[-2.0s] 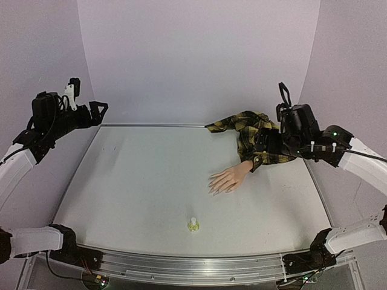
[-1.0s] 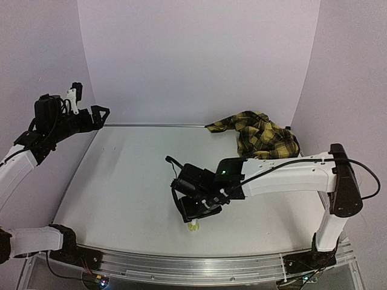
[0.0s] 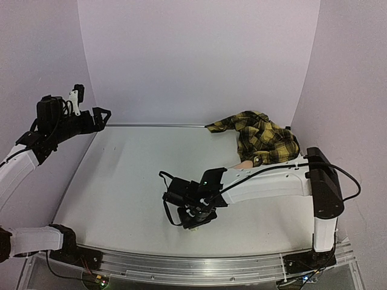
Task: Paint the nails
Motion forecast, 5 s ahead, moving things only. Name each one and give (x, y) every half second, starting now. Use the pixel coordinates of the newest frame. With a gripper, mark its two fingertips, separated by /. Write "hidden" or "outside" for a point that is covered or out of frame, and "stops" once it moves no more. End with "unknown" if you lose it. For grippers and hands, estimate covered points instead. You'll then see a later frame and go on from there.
yellow nail polish bottle with white cap: (193, 225) (198, 216) (231, 164) (223, 151) (211, 152) (206, 153) (205, 152) (202, 147) (200, 145) (198, 142) (194, 144)
left gripper: (111, 114)/(110, 111) (121, 118)/(120, 115) (161, 141)/(161, 138) (202, 159)/(201, 156) (212, 171)/(204, 168) (212, 161)/(201, 158) (211, 158)/(200, 155) (208, 153)/(198, 150) (206, 151)/(196, 146) (203, 149)/(194, 143) (198, 155)/(191, 146)
right gripper: (186, 228)/(197, 225) (193, 219)/(201, 216) (233, 162)/(232, 158) (226, 147)/(226, 145) (214, 147)/(215, 145) (209, 150)/(210, 147) (207, 149)/(209, 146) (202, 145)/(205, 142) (199, 141)/(202, 139) (196, 137)/(199, 135) (193, 140)/(196, 137)

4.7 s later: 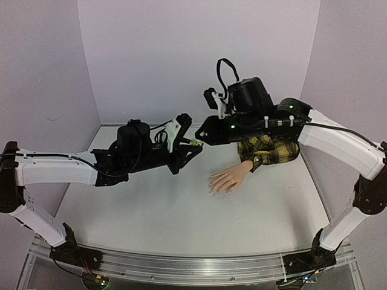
yellow nail polish bottle with white cap: (197, 141) (192, 147) (188, 136) (186, 122) (185, 123) (184, 127) (183, 128) (181, 120) (180, 115) (181, 117) (179, 128)
left gripper: (203, 149)/(193, 141) (196, 159)/(189, 149) (193, 146)/(185, 138) (193, 129)/(183, 123) (193, 129)/(183, 123) (190, 136)/(181, 128) (189, 140)/(181, 129) (188, 130)/(179, 122) (188, 124)/(179, 117) (190, 124)/(180, 118) (186, 137)/(177, 128)
right gripper: (195, 135)/(198, 134) (191, 144)/(194, 139) (189, 132)/(193, 128) (187, 116)/(192, 114) (183, 114)/(188, 114) (179, 118)/(183, 116) (179, 122)/(183, 117) (181, 118)/(188, 114) (182, 114)/(190, 111) (180, 110)/(186, 110) (177, 121)/(182, 118)

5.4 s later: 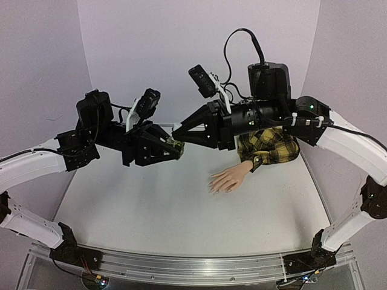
yellow nail polish bottle with white cap: (176, 143) (178, 138) (180, 118) (186, 122) (184, 124) (180, 153) (183, 135) (180, 121) (180, 126) (178, 130) (175, 150)
left gripper: (180, 155)/(173, 141) (182, 149)/(175, 137) (187, 126)/(177, 120) (194, 129)/(183, 122) (193, 131)/(182, 125) (184, 164)/(176, 149) (189, 149)/(180, 136) (187, 129)/(176, 122) (187, 134)/(177, 126) (185, 139)/(175, 130) (180, 161)/(172, 147)
right gripper: (172, 135)/(178, 128) (178, 137)/(187, 129) (185, 124)/(195, 120) (184, 112)/(191, 113) (181, 116)/(186, 115) (173, 146)/(174, 139) (180, 143)/(191, 125) (179, 119)/(189, 114) (176, 118)/(184, 116) (173, 123)/(179, 121) (168, 144)/(171, 137)

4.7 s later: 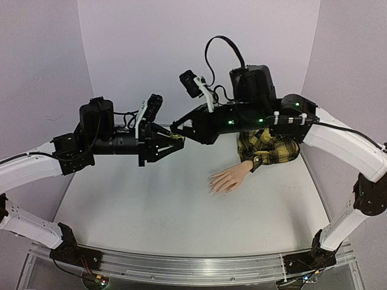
yellow nail polish bottle with white cap: (177, 135) (174, 160) (176, 140) (177, 123) (178, 124) (176, 138) (173, 150) (174, 116) (175, 117) (176, 124) (178, 141)
left gripper: (184, 144)/(175, 135) (177, 172)/(170, 155) (180, 150)/(172, 138) (184, 131)/(174, 124) (185, 131)/(175, 124) (182, 147)/(173, 136) (177, 162)/(170, 146) (181, 125)/(171, 118) (182, 125)/(172, 118) (183, 132)/(173, 123) (183, 153)/(175, 139)
right gripper: (170, 128)/(175, 124) (167, 154)/(169, 147) (172, 133)/(177, 128) (176, 115)/(183, 113) (176, 116)/(181, 114) (174, 129)/(179, 124) (171, 143)/(179, 135) (177, 127)/(189, 119) (175, 117)/(183, 114) (174, 117)/(180, 115) (174, 135)/(179, 129)

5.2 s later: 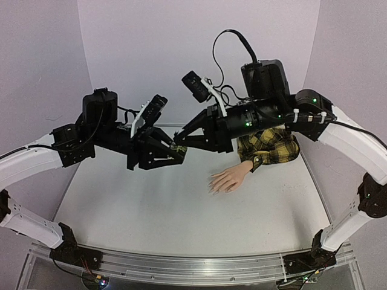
yellow nail polish bottle with white cap: (179, 146) (176, 149) (173, 122) (176, 122) (178, 127) (175, 155) (177, 136) (172, 117) (171, 115) (173, 125) (171, 155)
left gripper: (183, 160)/(175, 144) (180, 165)/(172, 148) (179, 132)/(170, 124) (182, 130)/(173, 123) (185, 134)/(175, 126) (178, 168)/(172, 151) (182, 147)/(174, 135) (179, 127)/(169, 119) (180, 124)/(169, 117) (181, 135)/(171, 126) (174, 169)/(167, 150)
right gripper: (174, 141)/(179, 134) (170, 152)/(181, 134) (180, 129)/(190, 121) (177, 116)/(185, 114) (176, 117)/(182, 116) (172, 144)/(175, 138) (175, 145)/(188, 131) (175, 121)/(186, 114) (168, 108)/(176, 107) (171, 121)/(177, 117) (169, 152)/(177, 137)

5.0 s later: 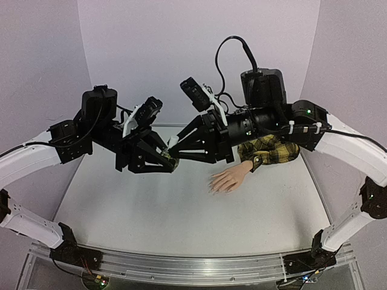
yellow nail polish bottle with white cap: (171, 155) (171, 139) (171, 132) (173, 136) (174, 152) (177, 157) (178, 147) stops
left gripper: (174, 169)/(167, 150) (175, 151)/(167, 139) (176, 142)/(167, 133) (178, 144)/(168, 135) (177, 163)/(170, 151) (177, 173)/(172, 155) (182, 160)/(175, 146) stops
right gripper: (169, 152)/(177, 137) (171, 137)/(180, 127) (170, 128)/(178, 124) (171, 131)/(177, 128) (175, 149)/(180, 145) (178, 155)/(184, 145) (179, 151)/(191, 135) (179, 145)/(187, 136) (176, 144)/(183, 138) stops

